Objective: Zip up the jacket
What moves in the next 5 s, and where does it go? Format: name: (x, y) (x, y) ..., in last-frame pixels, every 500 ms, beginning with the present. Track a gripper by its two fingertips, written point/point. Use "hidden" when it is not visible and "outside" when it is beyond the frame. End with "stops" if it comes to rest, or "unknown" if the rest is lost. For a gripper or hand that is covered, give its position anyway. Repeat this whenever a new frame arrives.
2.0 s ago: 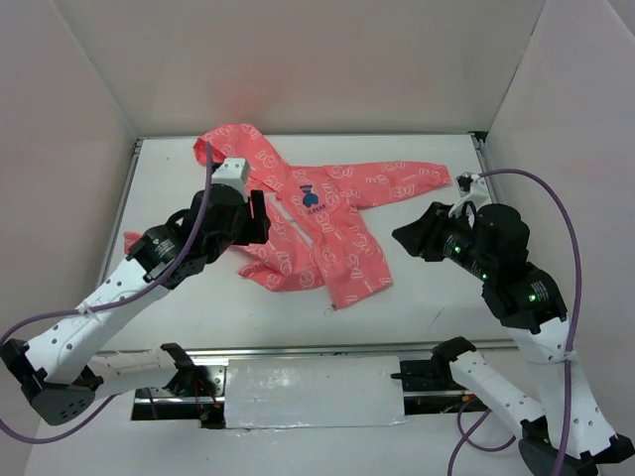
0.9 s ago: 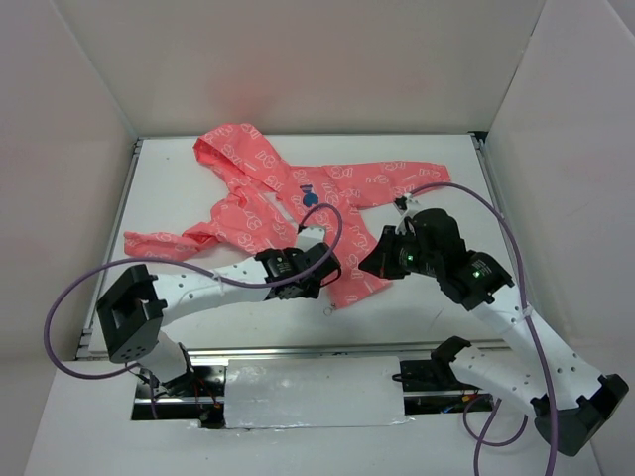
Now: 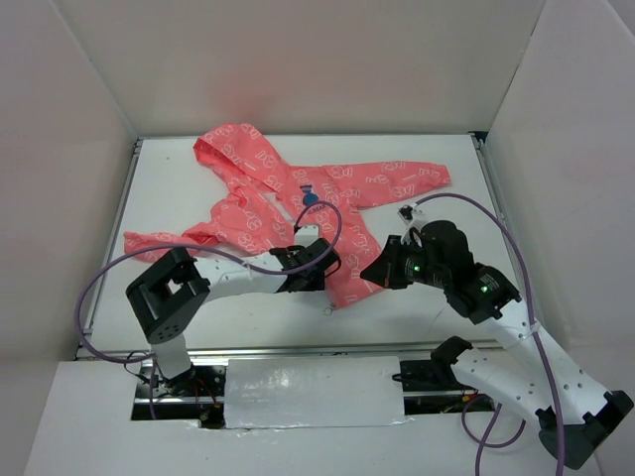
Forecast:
robot's left gripper: (302, 281)/(317, 281) (309, 278)/(309, 278) (291, 279)/(304, 278) (305, 273)/(316, 273) (291, 277)/(311, 275) (303, 277)/(304, 276) (279, 285)/(279, 285) (290, 254)/(290, 254) (295, 251)/(295, 251) (291, 254)/(291, 254) (290, 255)/(290, 255)
robot's right gripper: (362, 273)/(362, 273) (362, 274)/(362, 274) (360, 274)/(360, 274) (360, 273)/(360, 273) (362, 272)/(362, 272) (361, 270)/(361, 270) (352, 269)/(352, 269) (310, 265)/(324, 273) (312, 252)/(323, 264) (311, 250)/(313, 254) (309, 253)/(311, 257)

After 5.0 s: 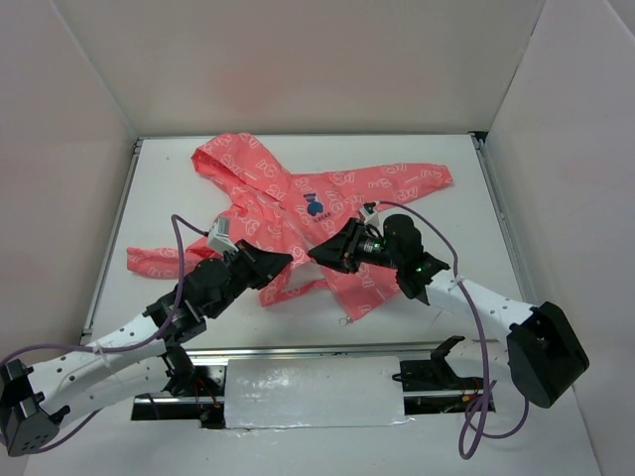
robot's left gripper: (290, 255)/(290, 255) (286, 260)/(287, 259) (283, 261)/(288, 257) (303, 256)/(310, 253) (304, 257)/(307, 256) (307, 254)/(307, 254) (298, 251)/(298, 251) (296, 239)/(296, 239) (292, 243)/(292, 243) (289, 248)/(289, 248) (289, 252)/(289, 252)
robot's right gripper: (309, 252)/(312, 257) (312, 251)/(312, 251) (312, 248)/(312, 248) (312, 250)/(312, 250) (312, 251)/(312, 251) (312, 251)/(312, 251) (311, 248)/(316, 254) (348, 272)/(348, 272) (373, 326)/(380, 329) (362, 308)/(370, 311) (357, 313)/(367, 315)

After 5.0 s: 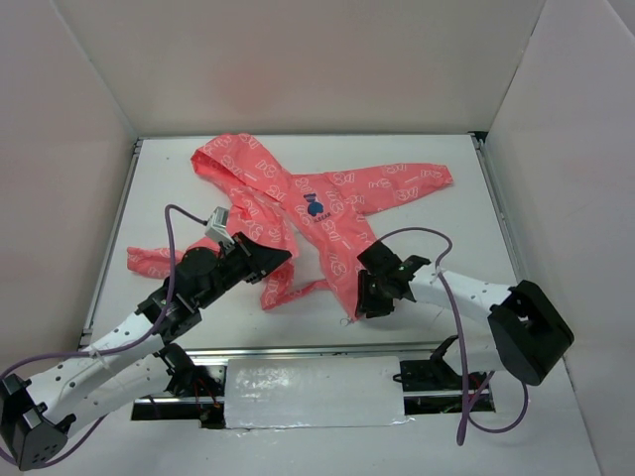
robot's left gripper: (289, 252)/(289, 252) (289, 254)/(289, 254) (288, 254)/(288, 254) (287, 257)/(287, 257) (286, 259)/(286, 259) (285, 259)/(285, 259) (283, 259)/(283, 259) (283, 260)/(283, 260) (283, 269)/(283, 269) (279, 272)/(279, 272) (277, 274)/(277, 274)
robot's right gripper: (357, 314)/(367, 315) (353, 309)/(364, 310) (357, 313)/(360, 313) (344, 316)/(353, 317) (348, 312)/(356, 311) (343, 318)/(354, 316) (347, 317)/(351, 317) (341, 316)/(341, 316) (335, 313)/(346, 313) (331, 312)/(342, 311) (329, 318)/(340, 316)

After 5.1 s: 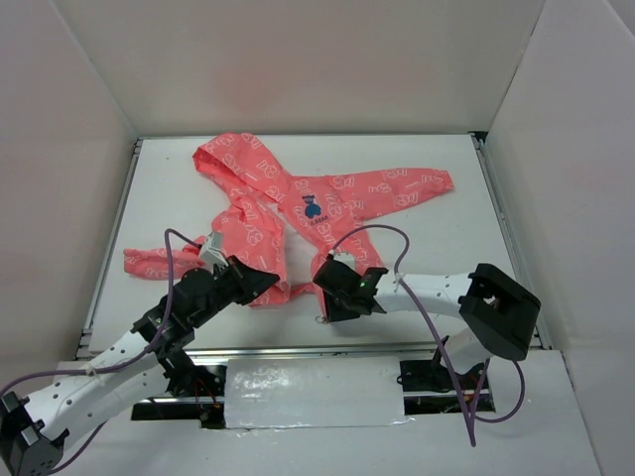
robot's left gripper: (277, 275)/(277, 275) (277, 277)/(277, 277) (283, 268)/(283, 268) (291, 233)/(291, 233) (293, 233)/(293, 233) (294, 235)/(294, 235) (295, 238)/(295, 238) (296, 241)/(296, 241) stops
robot's right gripper: (329, 317)/(339, 316) (332, 316)/(332, 316) (320, 282)/(320, 282) (323, 244)/(323, 244) (318, 247)/(318, 247) (319, 255)/(319, 255) (321, 253)/(321, 253) (321, 251)/(321, 251) (322, 250)/(322, 250) stops

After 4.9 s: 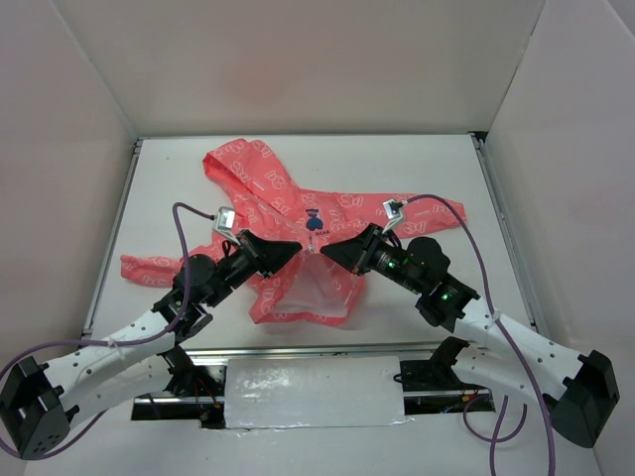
robot's left gripper: (299, 243)/(299, 243) (301, 245)/(301, 245) (304, 248)/(304, 248) (306, 248)/(306, 248) (309, 251)/(309, 251) (308, 253)/(308, 253) (310, 257)/(310, 257) (311, 261)/(311, 261) (318, 278)/(318, 278) (319, 283)/(319, 283) (320, 284)/(320, 284)
robot's right gripper: (323, 246)/(323, 246) (324, 244)/(324, 244) (324, 241)/(324, 241) (321, 235)/(321, 235) (319, 240)/(319, 240) (320, 236)/(320, 236) (312, 236)/(312, 236) (315, 240)/(317, 241) (341, 252)/(353, 253) (342, 286)/(349, 286) (330, 297)/(334, 302)

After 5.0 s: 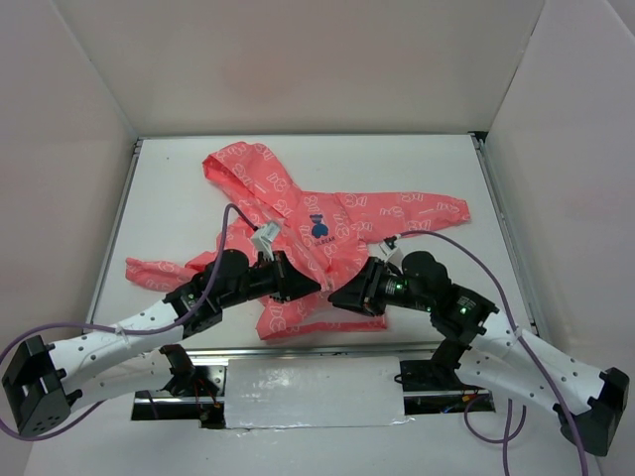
pink hooded jacket: (299, 241) (299, 241) (299, 241) (299, 241) (299, 241) (300, 244) (301, 245) (310, 242) (332, 191) (363, 166) (353, 251)
robot's left gripper: (320, 285)/(320, 285) (320, 287)/(320, 287) (320, 287)/(320, 287) (320, 287)/(320, 287) (320, 288)/(320, 288) (320, 299)/(320, 299) (314, 310)/(314, 310) (315, 320)/(315, 320) (314, 313)/(314, 313) (312, 302)/(312, 302) (300, 268)/(310, 268)
robot's right gripper: (329, 297)/(333, 301) (323, 291)/(327, 296) (325, 296)/(329, 301) (322, 296)/(324, 299) (324, 296)/(324, 296) (319, 289)/(319, 289) (312, 283)/(312, 283) (302, 199)/(302, 199) (349, 56)/(349, 56) (363, 102)/(363, 102) (372, 119)/(377, 146)

